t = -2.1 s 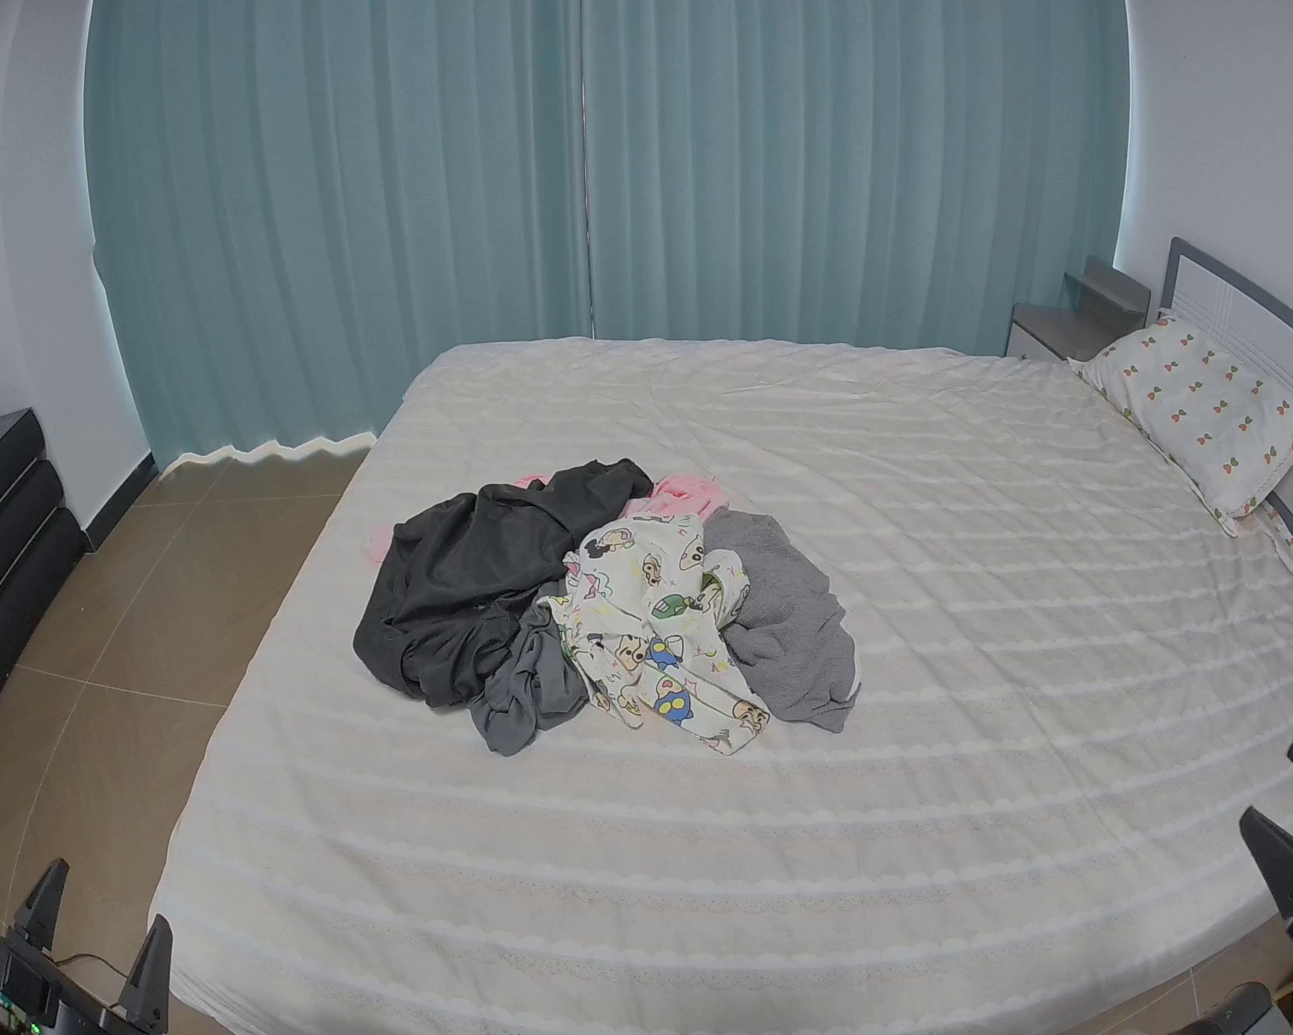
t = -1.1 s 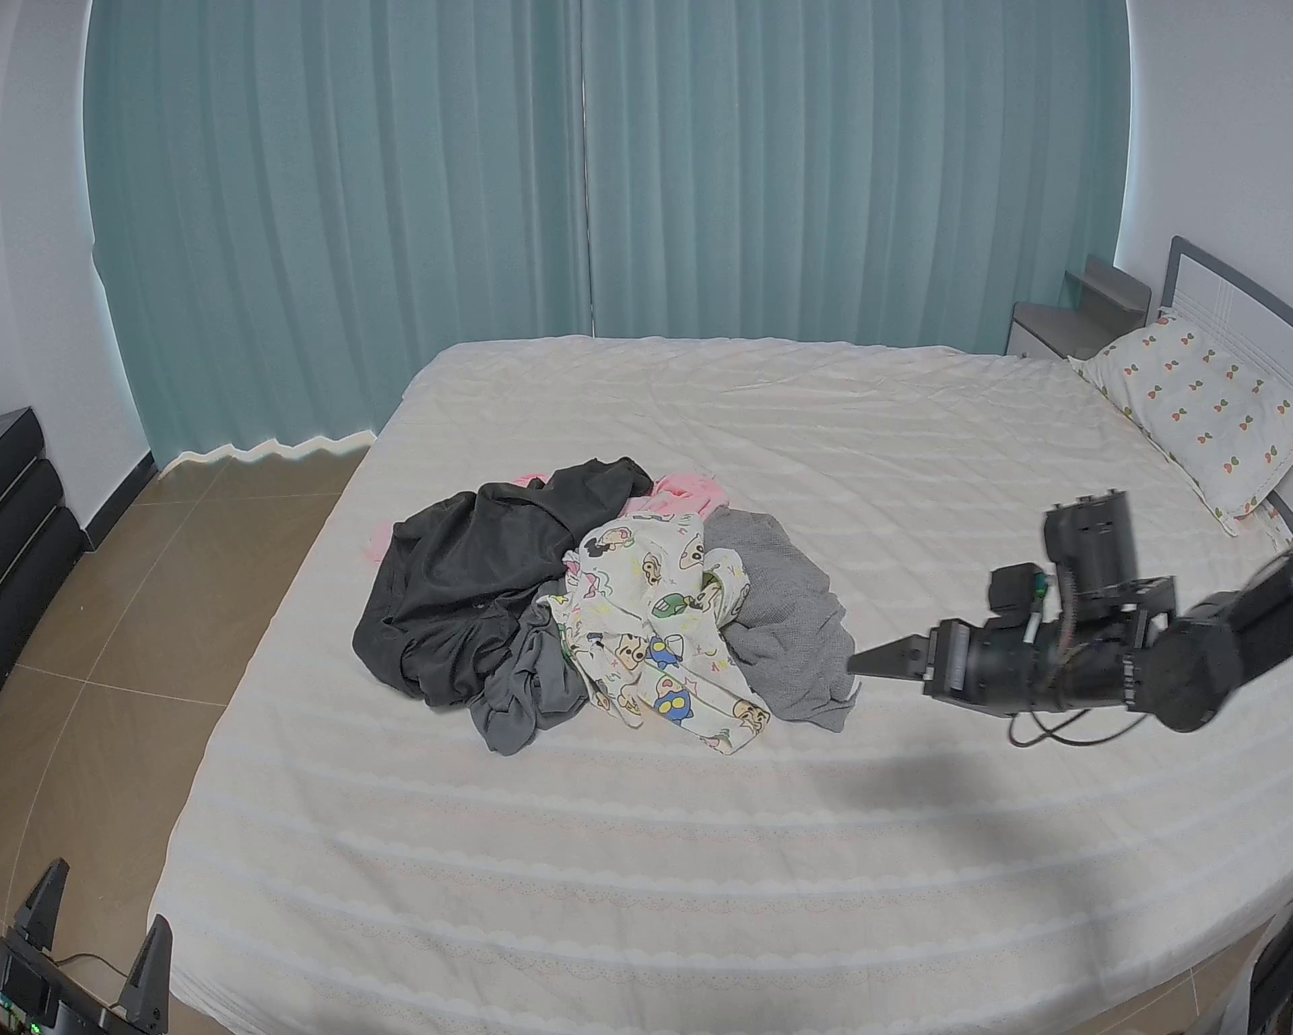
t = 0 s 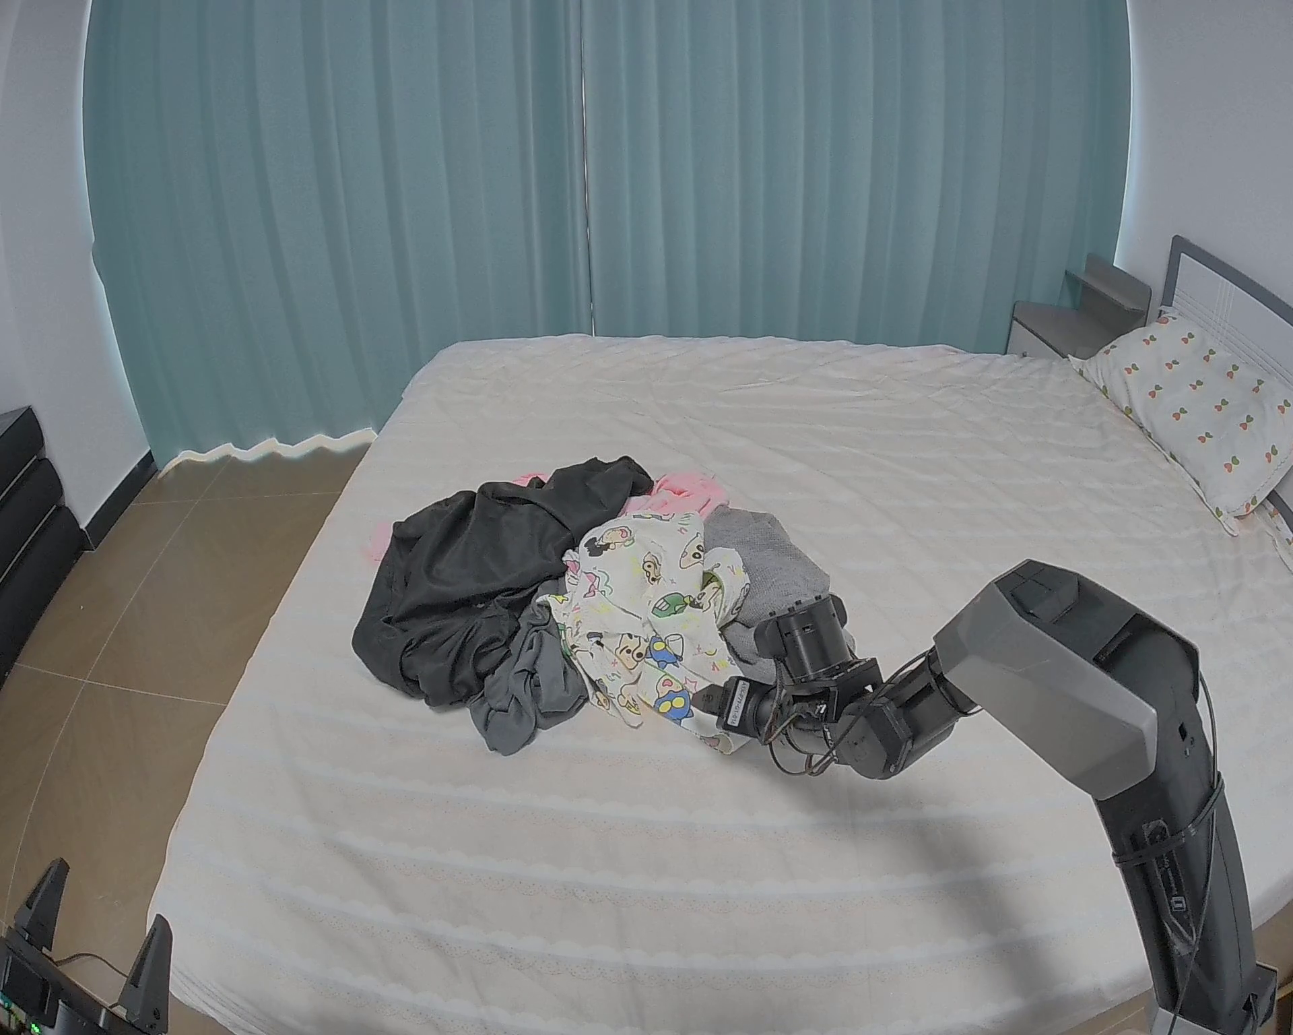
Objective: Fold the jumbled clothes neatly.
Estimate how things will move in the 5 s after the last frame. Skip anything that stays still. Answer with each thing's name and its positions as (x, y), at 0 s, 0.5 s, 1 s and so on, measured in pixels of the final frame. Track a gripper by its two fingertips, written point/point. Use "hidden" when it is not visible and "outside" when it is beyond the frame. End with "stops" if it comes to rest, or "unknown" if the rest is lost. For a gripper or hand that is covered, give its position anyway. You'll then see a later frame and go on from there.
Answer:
white cartoon-print pajama shirt: (655, 625) (655, 625) (655, 625) (657, 629) (678, 659) (700, 687) (716, 708) (719, 712) stops
robot's right gripper: (700, 693)/(778, 716) (688, 700)/(767, 720) (704, 714)/(743, 723) (736, 742)/(740, 743) (801, 812)/(805, 812) (926, 842)/(930, 841) (887, 857)/(942, 840) (829, 828)/(907, 804) (804, 818)/(875, 789) (824, 810)/(827, 809) (822, 805)/(825, 804)

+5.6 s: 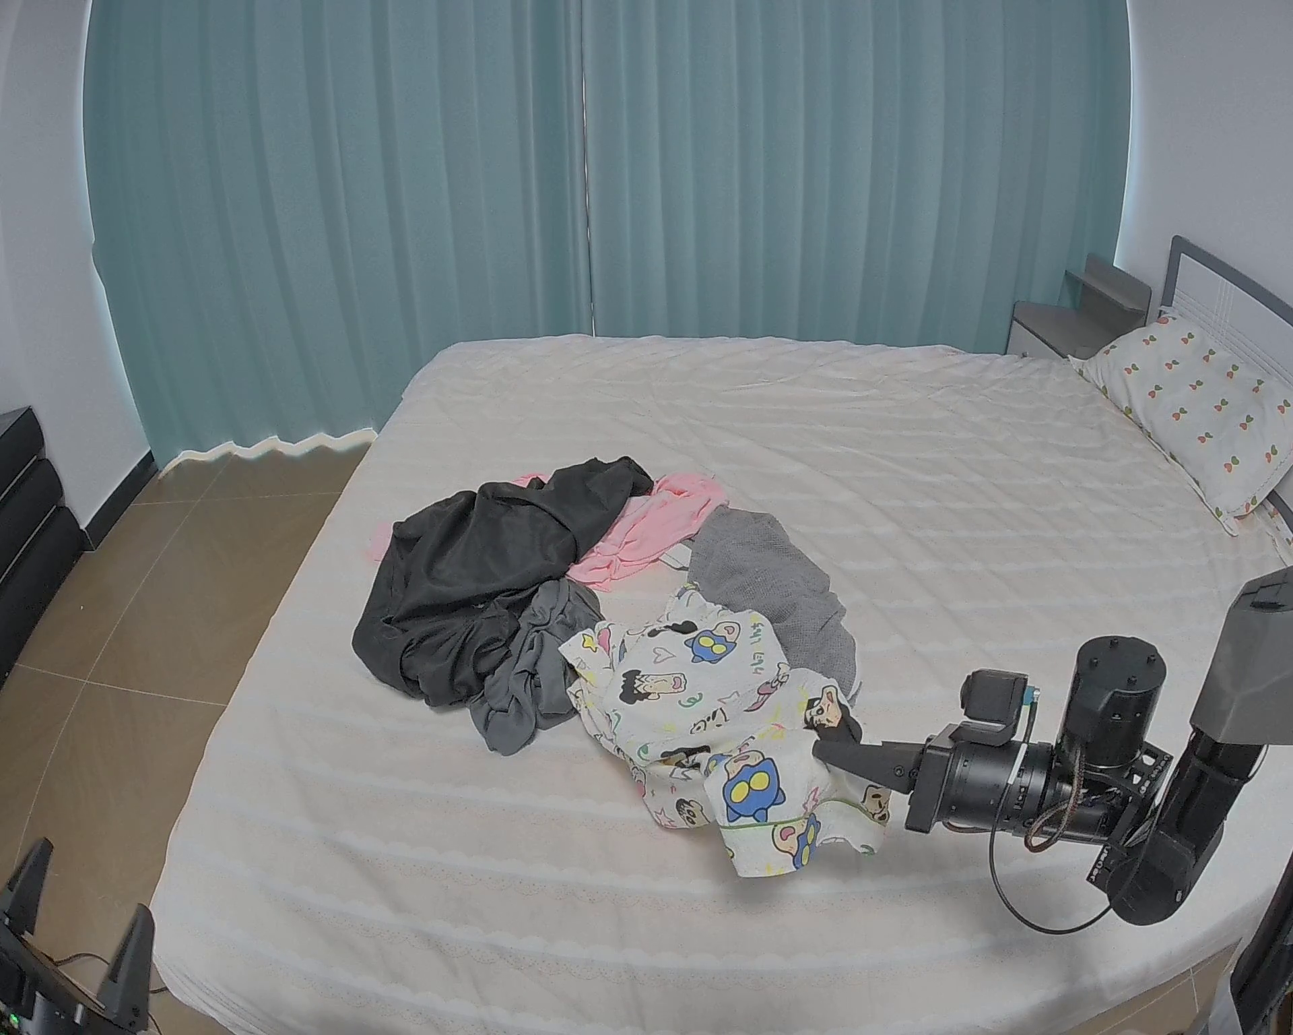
white cartoon-print pajama shirt: (723, 728) (734, 718) (751, 687) (743, 642) (734, 625) (717, 635) (724, 629) (721, 586) (733, 573) (738, 580) (763, 570)
robot's left gripper: (39, 829)/(128, 895) (120, 708)/(197, 803) (418, 741)/(511, 826) (519, 805)/(620, 881) (597, 773)/(722, 827) (618, 725)/(763, 735) (563, 790)/(698, 811) (524, 823)/(653, 851) (528, 821)/(660, 849) (534, 876)/(662, 929) (576, 830)/(713, 875)
robot's right gripper: (817, 742)/(819, 741) (823, 648)/(825, 647) (827, 486)/(828, 487) (789, 284)/(790, 288) (743, 304)/(745, 308) (710, 314)/(712, 318) (738, 315)/(740, 318) (789, 229)/(790, 234) (823, 196)/(825, 201) (838, 194)/(840, 199) (809, 203)/(810, 208)

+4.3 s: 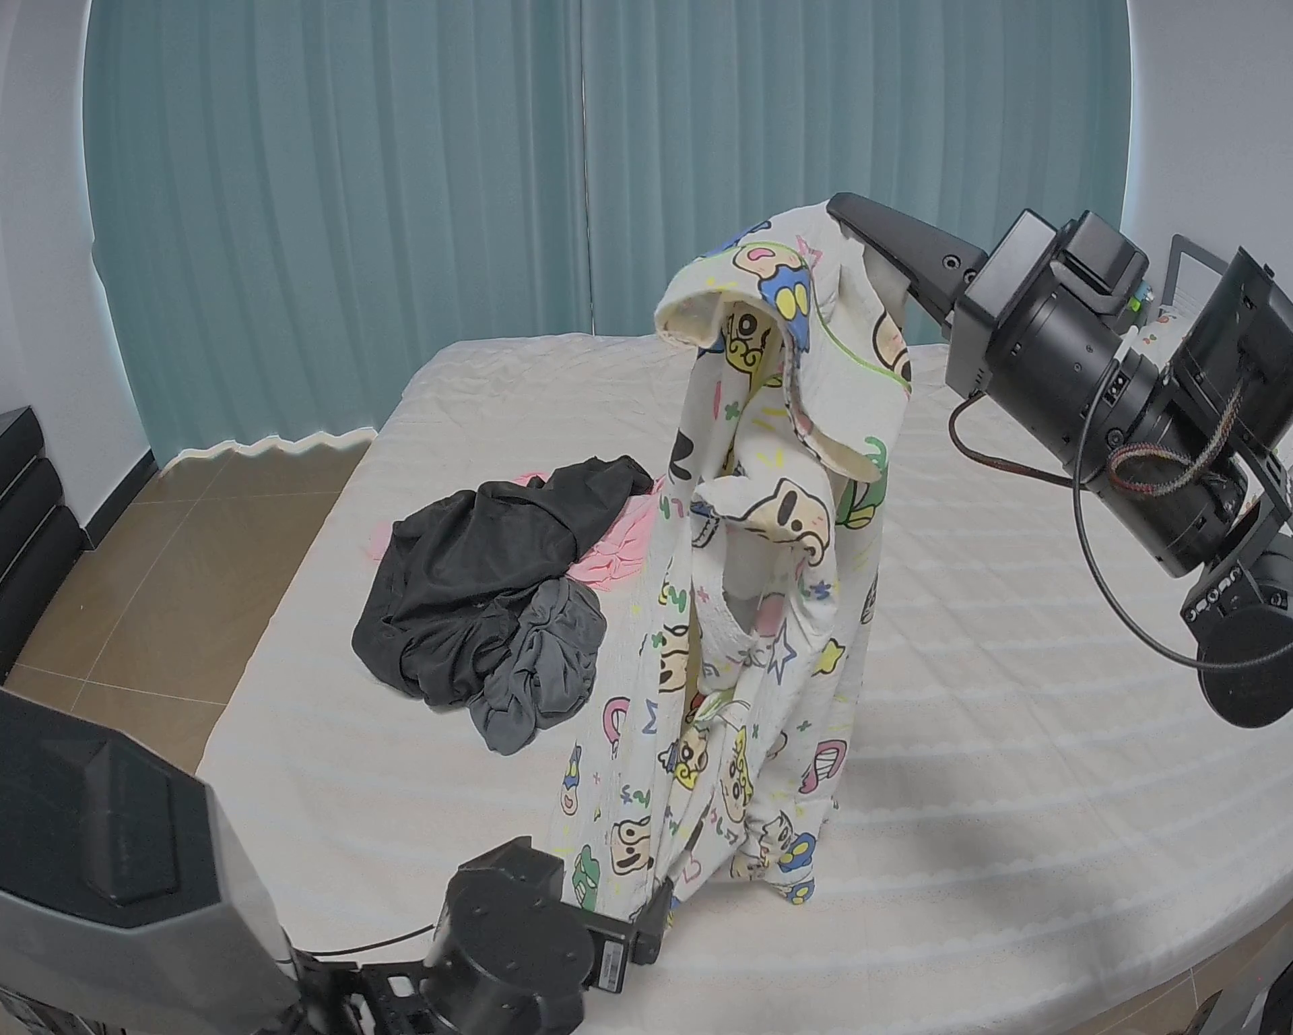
white cartoon-print pajama shirt: (743, 570) (749, 577) (764, 560) (753, 550) (748, 546) (738, 553) (726, 570) (721, 592) (705, 645) (673, 687) (657, 673)
robot's left gripper: (526, 853)/(656, 896) (579, 855)/(712, 908) (567, 876)/(694, 934) (582, 831)/(705, 884) (592, 808)/(699, 860) (616, 771)/(717, 811) (642, 798)/(646, 800) (581, 801)/(586, 803) (487, 624)/(491, 624) (442, 518)/(446, 515) (418, 544)/(422, 541)
robot's right gripper: (841, 201)/(843, 206) (819, 194)/(820, 199) (805, 204)/(806, 209) (780, 189)/(781, 194) (768, 186)/(770, 192) (755, 208)/(757, 213) (744, 243)/(746, 248) (766, 271)/(768, 275) (805, 407)/(808, 409) (843, 603)/(846, 604) (891, 582)/(893, 582)

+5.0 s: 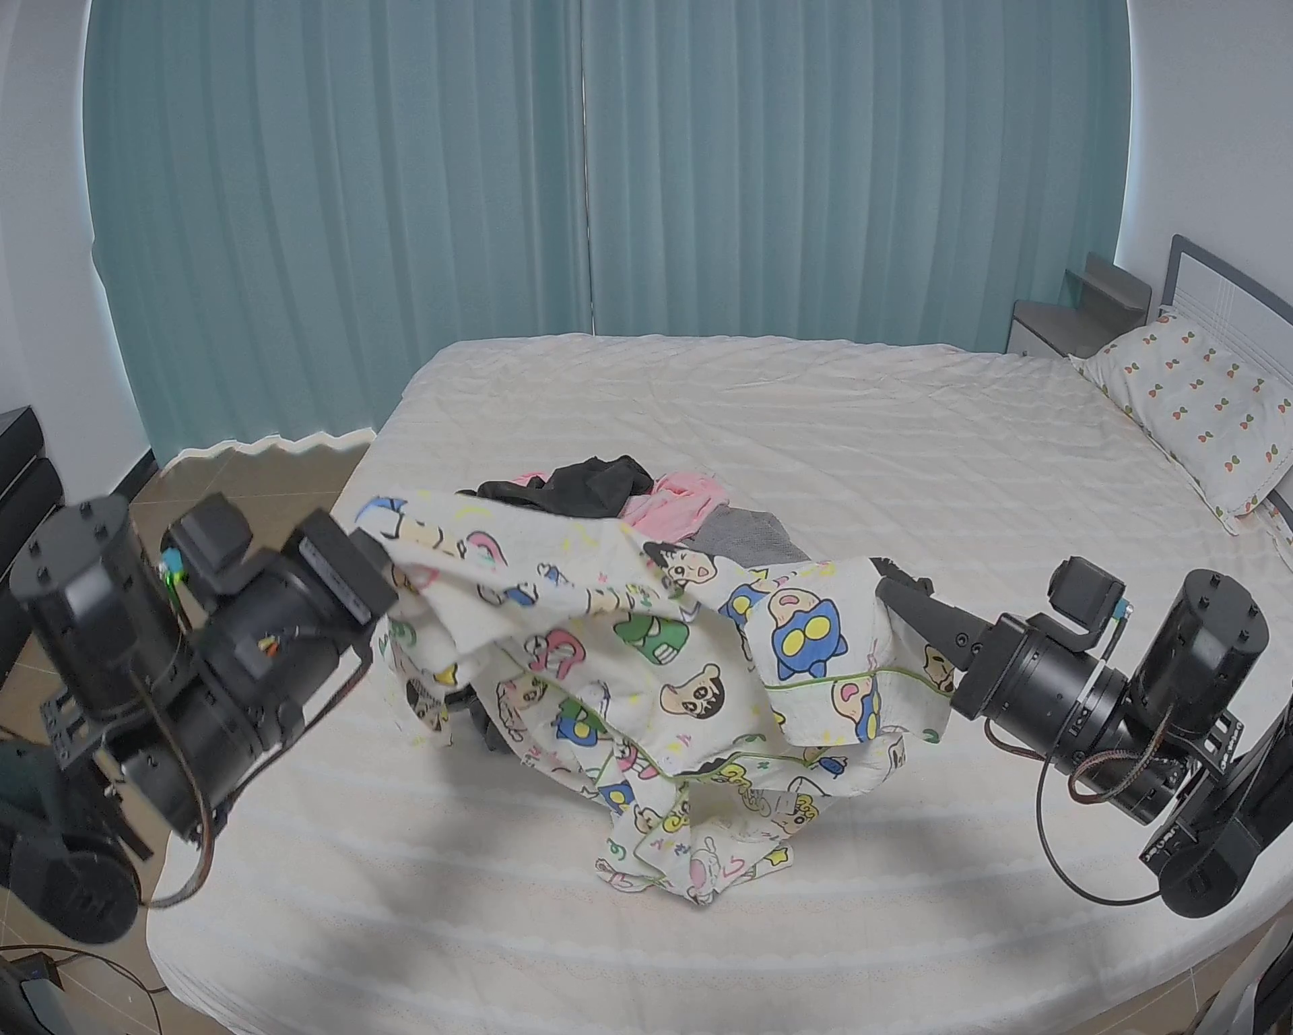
white cartoon-print pajama shirt: (657, 673) (707, 683) (680, 703) (679, 707) (683, 706) (688, 706) (716, 711) (751, 719) (785, 726) (816, 728) (847, 729)
robot's left gripper: (418, 544)/(422, 541) (427, 601)/(431, 598) (431, 621)/(434, 618) (435, 625)/(438, 622) (449, 612)/(452, 608) (461, 624)/(464, 620) (513, 636)/(516, 633) (560, 641)/(564, 639) (607, 619)/(611, 616) (672, 669)/(676, 666) (671, 661)/(675, 659)
robot's right gripper: (891, 582)/(893, 582) (979, 459)/(981, 461) (909, 549)/(911, 550) (914, 538)/(916, 540) (905, 552)/(907, 553) (916, 551)/(918, 552) (930, 552)/(932, 553) (984, 586)/(986, 586) (1035, 593)/(1037, 594) (1077, 560)/(1078, 561) (1096, 555)/(1097, 556)

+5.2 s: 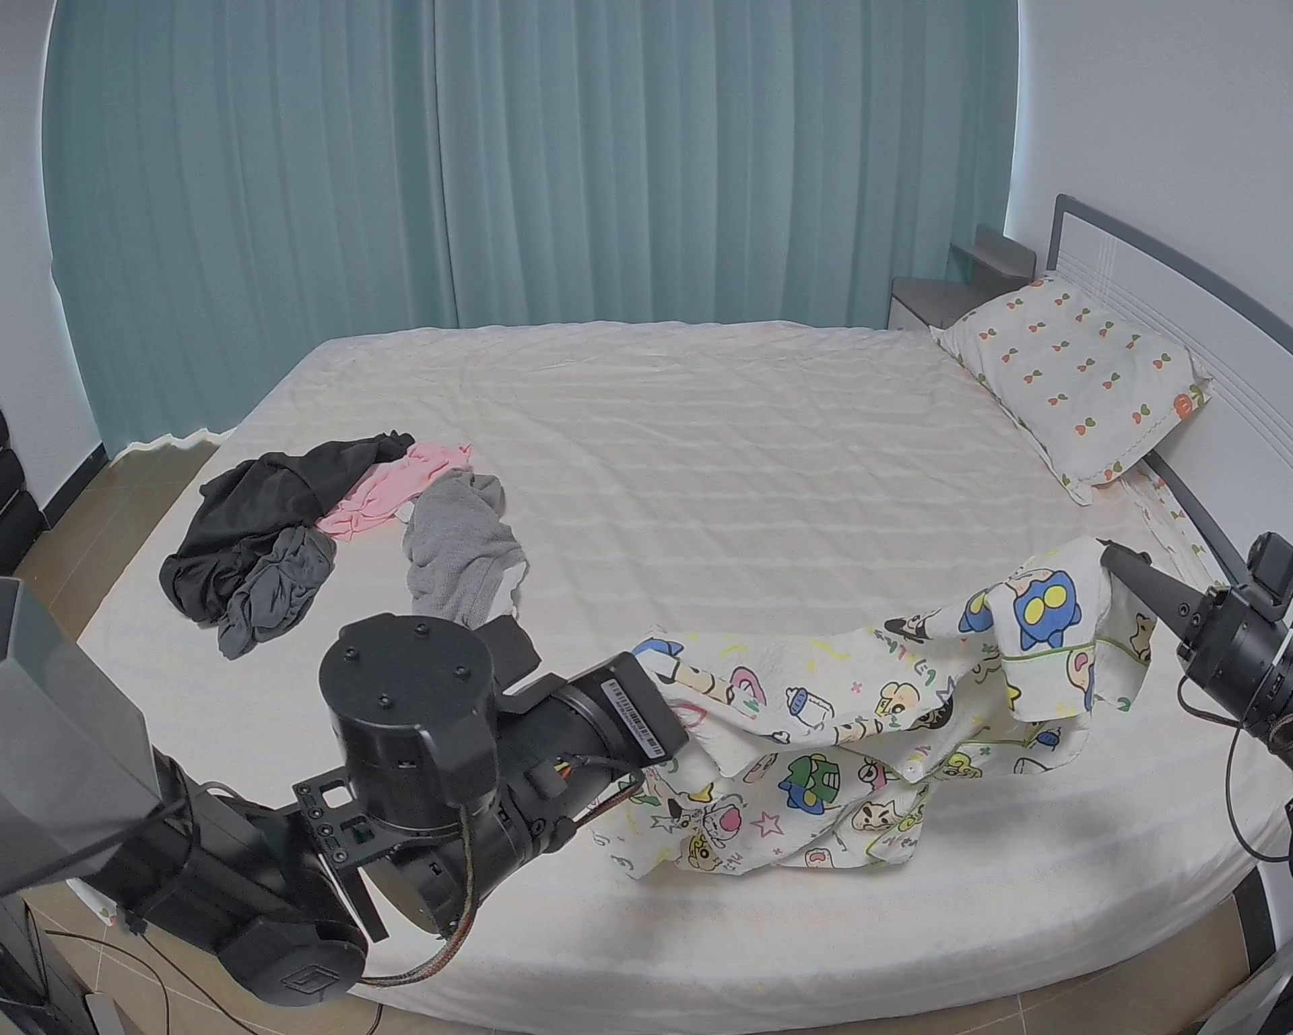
white cartoon-print pajama shirt: (859, 730) (868, 715) (883, 732) (890, 794) (877, 783) (847, 735) (814, 715) (800, 733) (778, 756) (761, 765) (755, 757)
robot's left gripper: (667, 650)/(672, 648) (628, 638)/(634, 636) (584, 640)/(589, 638) (587, 696)/(593, 695) (578, 668)/(582, 666) (583, 637)/(587, 634) (589, 636)/(593, 634) (603, 623)/(607, 621) (609, 643)/(613, 641) (572, 634)/(576, 632) (492, 642)/(560, 596)
robot's right gripper: (1113, 551)/(1114, 552) (1161, 533)/(1160, 533) (1215, 569)/(1213, 569) (1259, 601)/(1256, 600) (1177, 592)/(1175, 592) (1062, 506)/(1062, 507) (999, 499)/(1001, 500) (978, 505)/(981, 507) (945, 542)/(947, 543) (909, 563)/(913, 565) (902, 517)/(933, 573)

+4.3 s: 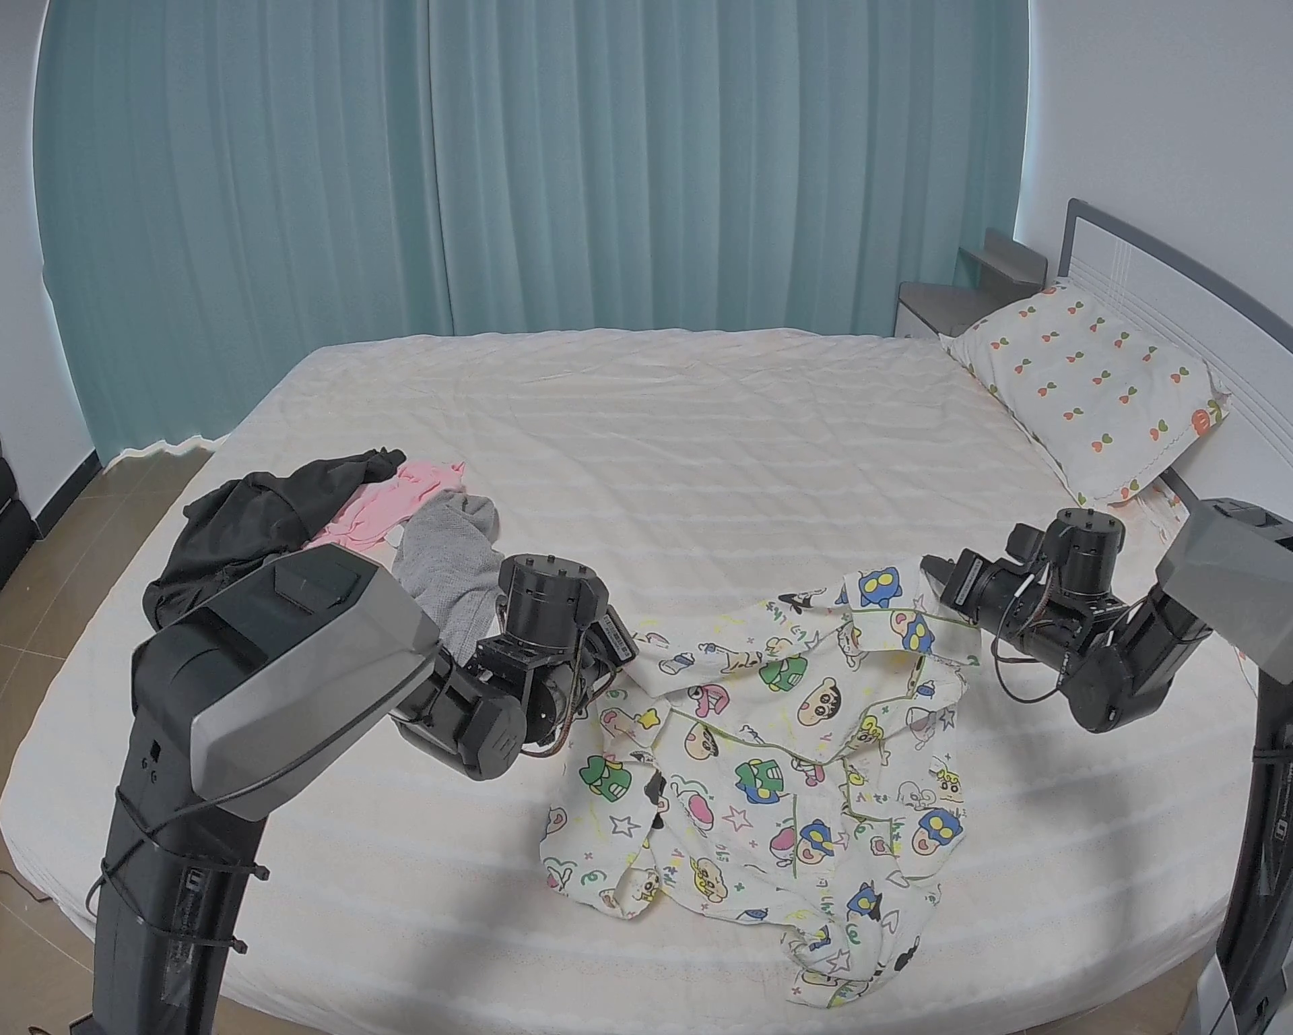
white cartoon-print pajama shirt: (764, 768) (758, 760) (752, 752) (750, 759) (748, 765) (747, 768) (747, 768) (747, 768) (750, 766) (770, 764) (812, 764)
robot's left gripper: (587, 633)/(591, 631) (527, 654)/(586, 618) (457, 629)/(522, 582) (394, 597)/(455, 548) (410, 653)/(472, 596) (437, 776)/(491, 706) (446, 805)/(490, 729) (446, 810)/(490, 734) (445, 812)/(489, 736) (450, 817)/(495, 743) (461, 835)/(509, 763)
robot's right gripper: (922, 565)/(924, 567) (884, 541)/(922, 584) (928, 510)/(949, 579) (986, 500)/(1002, 570) (979, 591)/(1011, 647) (955, 686)/(995, 717) (910, 730)/(955, 752) (917, 745)/(937, 752) (936, 741)/(938, 741) (998, 713)/(1001, 714) (1052, 712)/(1054, 713)

